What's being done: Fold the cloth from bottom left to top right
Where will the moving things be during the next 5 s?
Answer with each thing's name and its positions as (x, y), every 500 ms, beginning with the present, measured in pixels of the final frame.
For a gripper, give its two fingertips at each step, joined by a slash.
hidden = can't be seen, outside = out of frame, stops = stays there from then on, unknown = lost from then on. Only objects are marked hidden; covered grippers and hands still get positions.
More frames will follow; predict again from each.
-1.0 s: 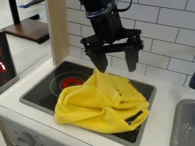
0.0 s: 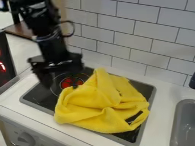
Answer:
yellow cloth: (103, 104) (103, 104) (104, 104) (106, 104) (109, 104) (111, 104) (113, 104) (114, 103) (113, 101) (112, 100) (112, 98)
black robot gripper: (48, 88)/(75, 88) (30, 97)/(58, 100) (30, 107)/(56, 111) (34, 110)/(60, 112) (41, 110)/(66, 112) (47, 110)/(71, 111) (58, 107)/(75, 108) (68, 105)/(75, 106) (73, 97)/(77, 97) (76, 86)/(81, 86) (79, 75)/(84, 74)

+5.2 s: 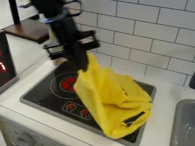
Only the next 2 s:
yellow cloth: (112, 97) (115, 99) (118, 102) stops
black robot gripper: (81, 71)/(86, 70) (100, 78)/(105, 77) (118, 85)/(124, 85) (123, 88)/(136, 87) (117, 87)/(143, 86)

